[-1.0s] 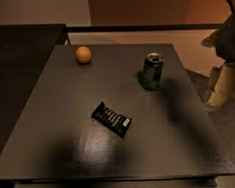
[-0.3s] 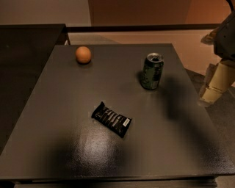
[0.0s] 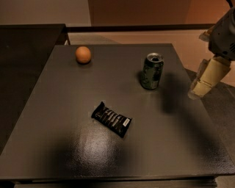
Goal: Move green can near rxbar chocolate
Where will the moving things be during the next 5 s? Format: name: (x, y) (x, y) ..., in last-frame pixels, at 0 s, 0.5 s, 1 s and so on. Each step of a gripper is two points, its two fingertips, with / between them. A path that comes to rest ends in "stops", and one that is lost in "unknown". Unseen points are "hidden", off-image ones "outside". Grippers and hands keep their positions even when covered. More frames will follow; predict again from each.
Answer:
green soda can: (152, 71) (152, 71) (152, 71) (152, 71) (152, 71) (151, 72) (151, 72) (148, 73) (139, 74) (128, 80) (123, 86)
robot gripper: (191, 97)/(200, 37) (180, 89)/(191, 36) (172, 82)/(183, 35) (163, 78)/(172, 37) (154, 78)/(162, 39) (152, 77)/(159, 46) (150, 76)/(155, 53) (145, 76)/(150, 57) (137, 78)/(142, 58) (126, 84)/(131, 62) (121, 90)/(126, 67)

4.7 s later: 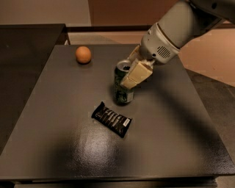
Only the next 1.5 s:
green soda can: (124, 82) (123, 88) (123, 91) (123, 93)
robot gripper: (122, 86)/(127, 64) (121, 92)/(125, 69) (120, 96)/(124, 73) (120, 98)/(124, 75)

